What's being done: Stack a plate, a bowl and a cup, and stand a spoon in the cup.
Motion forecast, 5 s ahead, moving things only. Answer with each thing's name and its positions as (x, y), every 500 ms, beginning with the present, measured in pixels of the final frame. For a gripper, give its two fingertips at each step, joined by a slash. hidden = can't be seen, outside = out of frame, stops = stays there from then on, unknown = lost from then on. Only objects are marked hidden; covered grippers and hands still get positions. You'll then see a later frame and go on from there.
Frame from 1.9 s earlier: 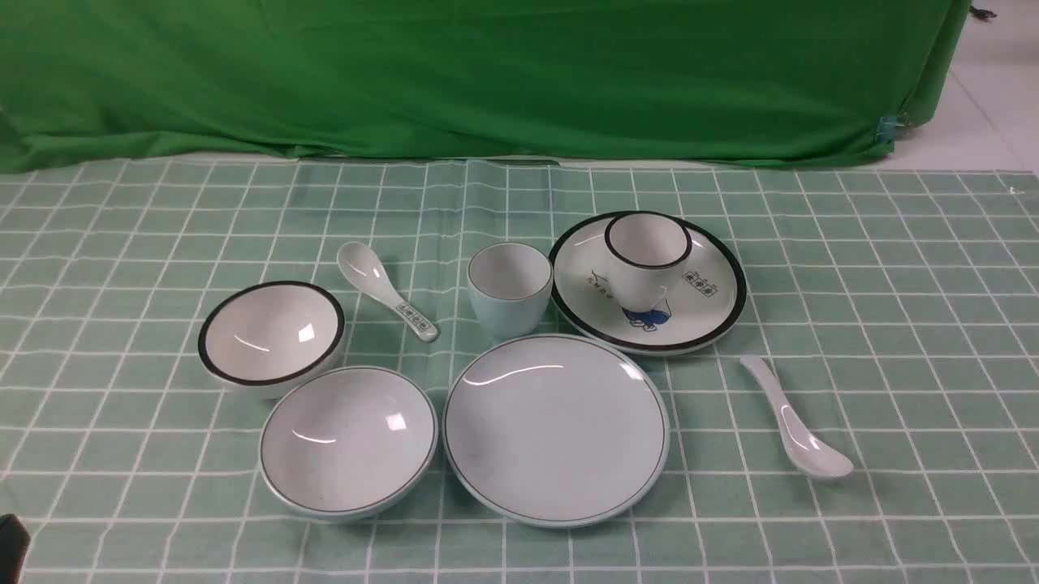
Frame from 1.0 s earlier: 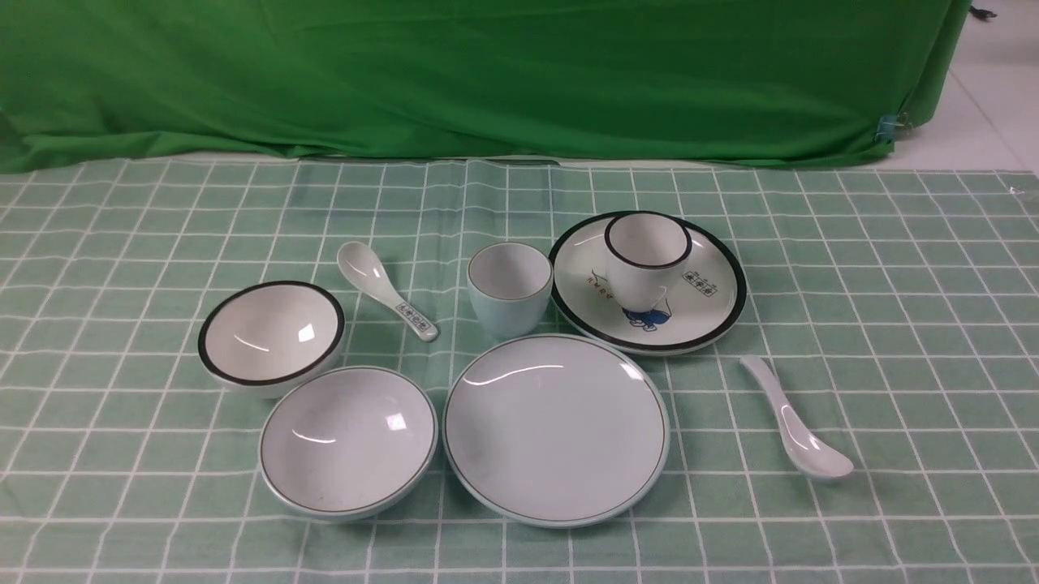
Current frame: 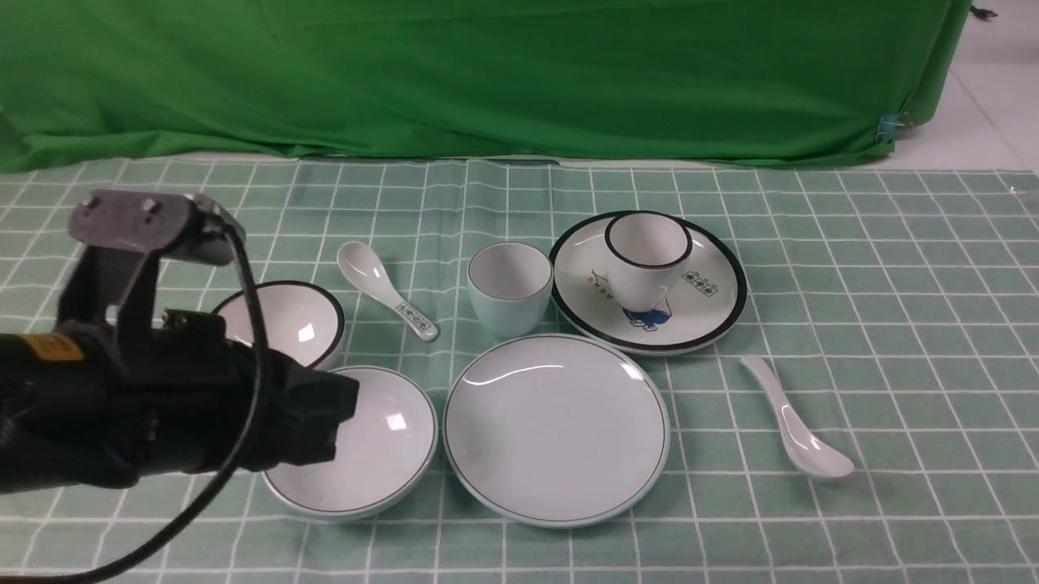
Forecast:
pale blue bowl: (347, 443) (347, 443) (347, 443) (395, 416) (442, 389) (489, 362) (567, 402) (573, 406) (577, 416) stops
robot's left gripper: (338, 392)/(340, 392) (343, 449)/(345, 450) (384, 502)/(385, 504) (365, 476)/(379, 517) (386, 487)/(391, 500) (532, 430)/(534, 436) (591, 460)/(592, 465) (589, 444)/(596, 475) (544, 454)/(560, 492) (523, 244)/(529, 261) (500, 270)/(508, 306)
robot's right gripper: outside outside outside (951, 528)/(966, 507) stops

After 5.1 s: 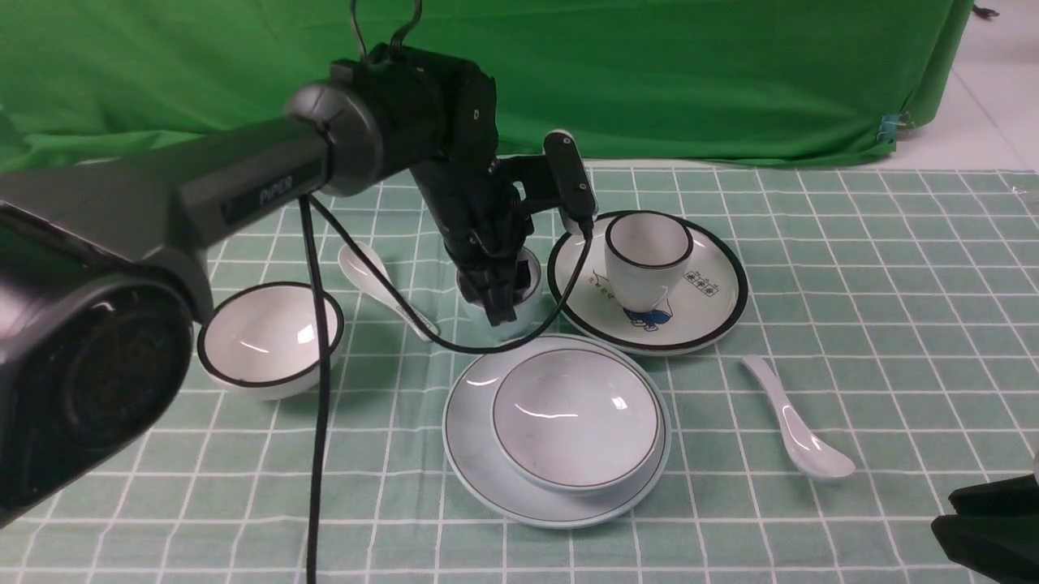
pale blue cup: (502, 289) (505, 289) (505, 287) (506, 286) (512, 281) (539, 275) (575, 370) (578, 387) stops
robot's left gripper: (501, 275)/(508, 306) (513, 259)/(519, 285) (510, 247)/(519, 287) (516, 277)/(516, 319) (512, 320)/(512, 323) (550, 299)/(551, 303) (583, 391)/(584, 395) (586, 426)/(586, 430) (583, 416)/(585, 445) (567, 269)/(597, 328) (395, 315)/(396, 316)
robot's right gripper: (950, 536)/(968, 510) (946, 543)/(964, 518) (945, 542)/(963, 516) (945, 542)/(963, 516) (946, 543)/(963, 516) (961, 533)/(979, 507) (1008, 523)/(1010, 520) (1011, 527)/(1013, 524) (1002, 533)/(1022, 517) (876, 467)/(921, 436) (767, 389)/(804, 376)

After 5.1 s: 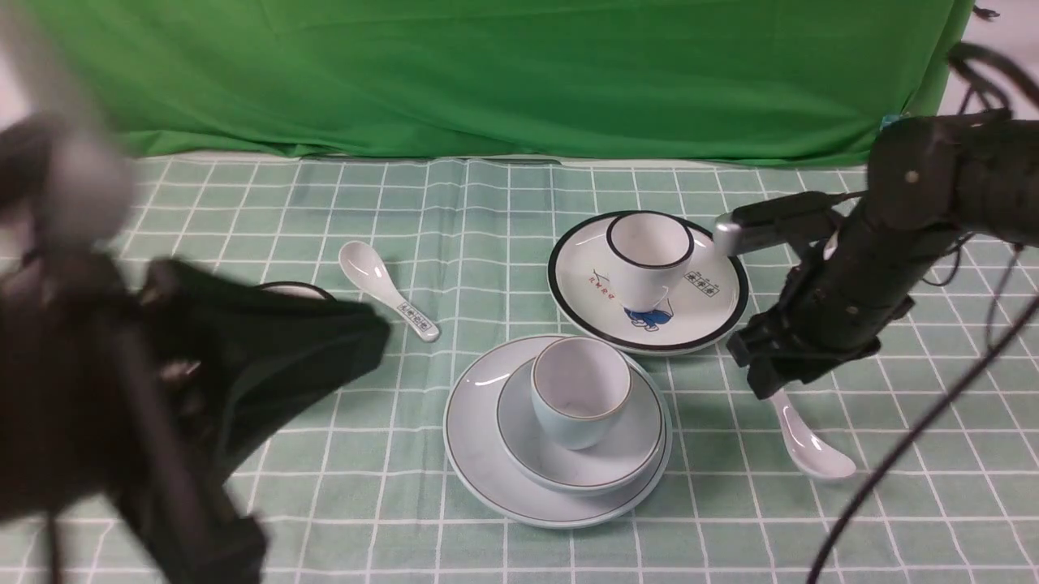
plain white ceramic spoon: (797, 422) (797, 422) (831, 415) (653, 314) (577, 283) (565, 311) (572, 338) (571, 346) stops
robot's left gripper: (370, 333)/(371, 334) (304, 380)/(305, 382) (306, 403)/(308, 404) (306, 402)/(307, 404) (305, 406)/(307, 408) (305, 407)/(307, 409) (305, 406)/(306, 409) (226, 405)/(228, 408) (245, 514)/(246, 516) outside outside
robot's right gripper: (753, 388)/(793, 374) (737, 397)/(774, 385) (766, 354)/(784, 347) (638, 260)/(660, 251) (551, 222)/(571, 213) (543, 258)/(562, 249) (544, 283)/(579, 266) (603, 240)/(643, 217) (832, 422)/(837, 418) (879, 422)/(884, 418) outside

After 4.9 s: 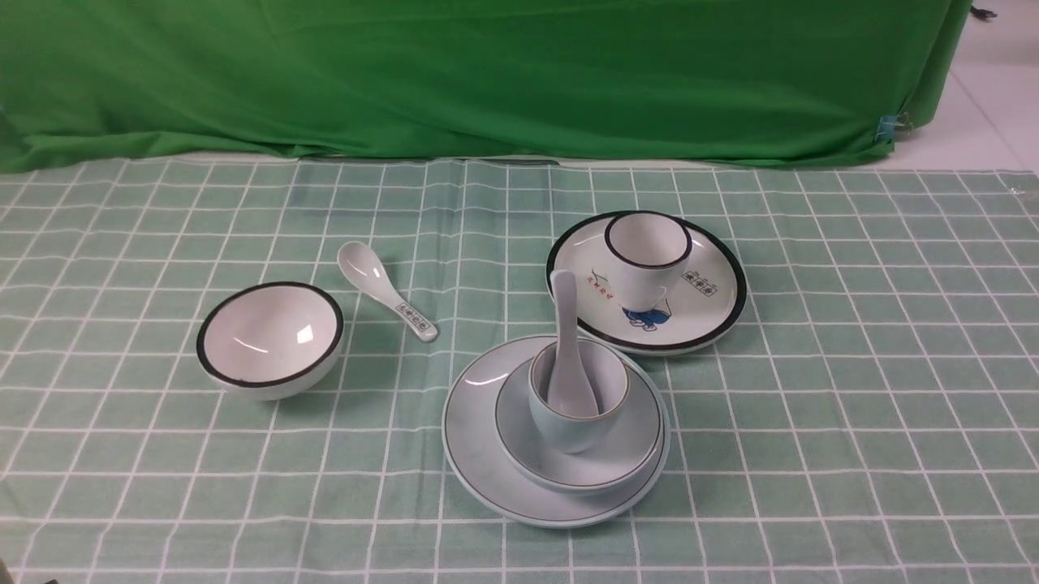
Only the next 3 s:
robot's left gripper: outside outside outside outside (133, 492)/(136, 493) (1, 529)/(4, 529) (1, 529)/(4, 529)

